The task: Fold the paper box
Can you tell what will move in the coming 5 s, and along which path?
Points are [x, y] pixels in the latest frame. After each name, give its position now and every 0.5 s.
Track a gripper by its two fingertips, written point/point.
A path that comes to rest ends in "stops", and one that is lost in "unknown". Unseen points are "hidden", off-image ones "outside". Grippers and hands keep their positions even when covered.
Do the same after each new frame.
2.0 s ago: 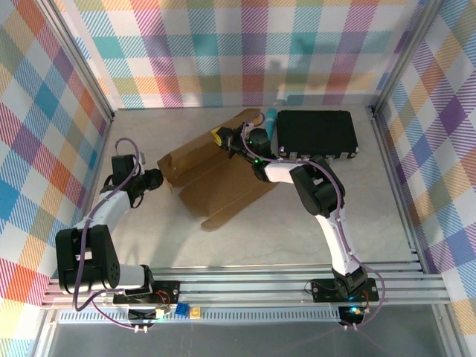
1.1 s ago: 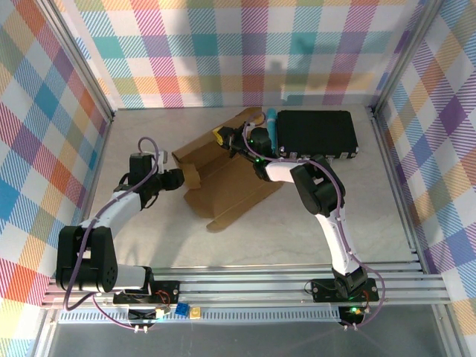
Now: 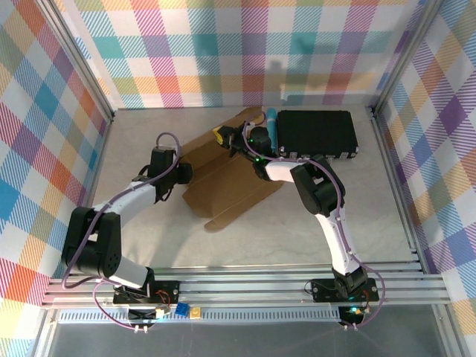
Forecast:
brown cardboard box: [227, 169] [227, 167] [227, 166] [226, 165] [225, 163] [225, 161] [225, 159] [225, 158] [224, 159] stops
robot's left gripper: [178, 170]/[188, 169] [179, 167]/[185, 167] [178, 165]/[179, 165] [176, 164]/[178, 163] [176, 160]/[178, 159] [175, 159]/[175, 159] [168, 151]/[169, 151] [172, 140]/[173, 140] stops
robot's right gripper: [213, 132]/[213, 132] [214, 131]/[214, 131] [216, 129]/[216, 129] [214, 128]/[214, 128] [216, 127]/[216, 127] [217, 124]/[217, 135] [254, 97]/[255, 113] [269, 96]/[274, 109] [260, 92]/[266, 102] [253, 100]/[260, 110] [253, 109]/[253, 110]

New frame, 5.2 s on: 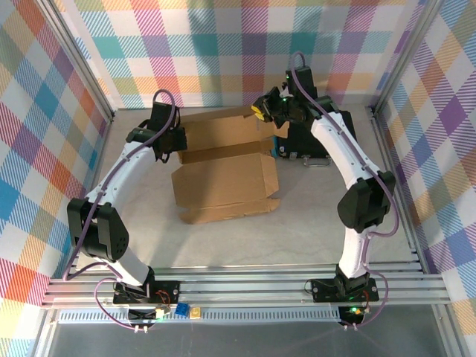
brown cardboard box: [225, 162] [229, 144] [233, 132] [234, 133] [233, 136] [232, 137] [231, 139] [233, 136] [236, 140] [240, 145] [243, 145]
robot's left gripper: [176, 140]/[176, 140] [174, 137]/[174, 137] [177, 134]/[178, 133] [177, 135]/[178, 135] [176, 135]/[177, 135] [175, 137]/[176, 136] [175, 137]/[176, 137] [176, 137]/[177, 137] [179, 140]/[180, 140] [184, 146]/[185, 145] [187, 148]/[188, 148]
robot's right gripper: [253, 109]/[254, 111] [287, 115]/[291, 123] [283, 124]/[286, 129] [279, 112]/[281, 116] [267, 109]/[268, 111] [251, 111]/[259, 116] [247, 116]/[257, 122] [261, 92]/[275, 97] [288, 86]/[303, 83] [278, 96]/[289, 90] [274, 90]/[278, 87]

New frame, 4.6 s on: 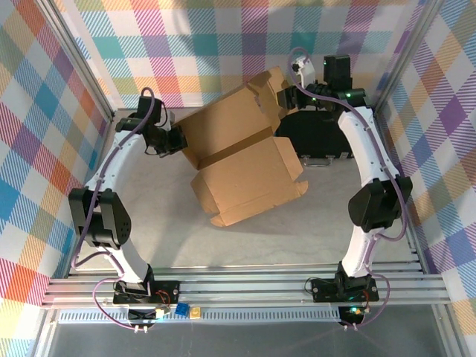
brown cardboard box: [241, 146] [243, 145] [243, 140] [243, 132] [244, 125] [250, 118] [254, 123] [255, 128] [253, 130] [253, 134] [254, 140]
robot's left gripper: [185, 147]/[186, 147] [187, 148]/[187, 148] [186, 148]/[187, 148] [185, 145]/[186, 144] [188, 142]/[189, 142] [198, 134]/[198, 133] [205, 141]/[206, 141] [207, 144]/[207, 144] [207, 140]/[208, 140] [207, 143]/[207, 143] [206, 148]/[206, 148]
robot's right gripper: [276, 96]/[287, 90] [274, 89]/[277, 87] [264, 82]/[264, 82] [251, 82]/[251, 82] [233, 97]/[244, 89] [235, 96]/[258, 80] [305, 42]/[318, 46] [301, 58]/[304, 64] [274, 69]/[276, 75] [269, 75]/[273, 79] [262, 88]/[269, 89]

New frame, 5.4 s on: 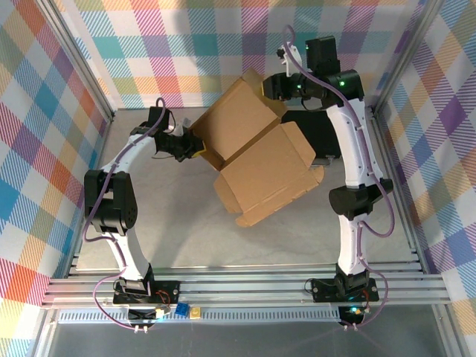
brown cardboard box: [253, 146] [252, 147] [251, 149] [251, 149] [250, 148] [249, 147] [247, 148] [245, 150] [242, 151] [238, 149] [233, 148]
robot's left gripper: [205, 150]/[206, 150] [204, 150]/[205, 150] [203, 150]/[204, 149] [202, 150]/[202, 150] [198, 149]/[199, 149] [197, 148]/[198, 148] [196, 147]/[196, 146] [188, 149]/[189, 148] [184, 150]/[185, 150] [175, 148]/[176, 148] [176, 148]/[177, 147]
robot's right gripper: [264, 88]/[272, 86] [257, 94]/[267, 90] [254, 99]/[264, 95] [254, 102]/[265, 97] [258, 103]/[267, 98] [266, 95]/[267, 95] [269, 94]/[270, 94] [263, 95]/[263, 95] [259, 101]/[259, 101] [262, 103]/[276, 97] [252, 109]/[268, 101]

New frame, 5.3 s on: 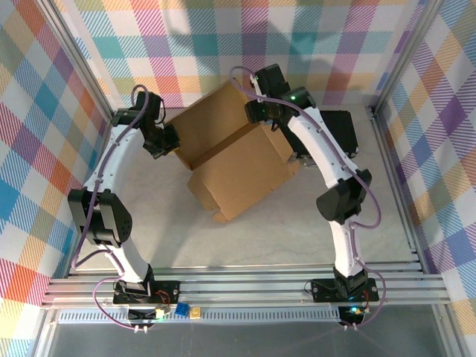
brown cardboard box: [231, 147] [224, 134] [218, 126] [213, 124] [211, 141] [218, 156] [230, 152] [236, 151] [233, 161] [230, 163] [227, 163]
robot's left gripper: [174, 149]/[175, 148] [167, 146]/[167, 145] [167, 144]/[167, 144] [163, 144]/[163, 144] [165, 177]/[168, 170] [162, 165]/[167, 151] [181, 125]/[189, 120] [178, 124]/[192, 128] [184, 123]/[198, 132] [194, 124]/[207, 134] [198, 128]/[201, 129]
robot's right gripper: [253, 112]/[270, 107] [279, 150]/[296, 158] [256, 159]/[264, 169] [247, 147]/[252, 152] [242, 148]/[242, 148] [257, 160]/[257, 160] [267, 135]/[267, 135] [260, 136]/[260, 136] [257, 139]/[257, 138] [255, 141]/[255, 141] [251, 140]/[251, 139]

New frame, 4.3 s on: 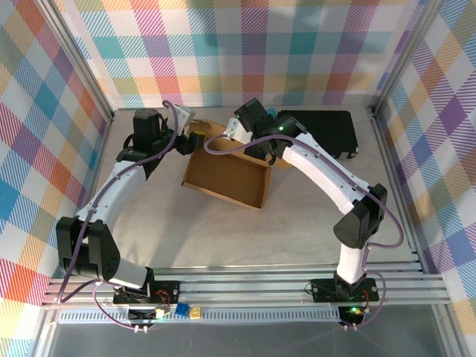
robot's left gripper: [190, 123]/[204, 134] [197, 128]/[203, 131] [196, 132]/[196, 132] [197, 139]/[197, 139] [193, 140]/[193, 140] [193, 141]/[193, 141] [195, 143]/[195, 143] [194, 141]/[194, 141] [193, 140]/[193, 140] [190, 142]/[196, 142] [185, 152]/[194, 144]
robot's right gripper: [256, 140]/[256, 140] [255, 140]/[255, 140] [243, 142]/[245, 139] [243, 131]/[261, 122] [302, 113]/[312, 124] [280, 128]/[287, 140] [274, 140]/[279, 153] [267, 139]/[271, 150] [266, 141]/[268, 148] [265, 145]/[265, 146] [264, 146]/[264, 147]

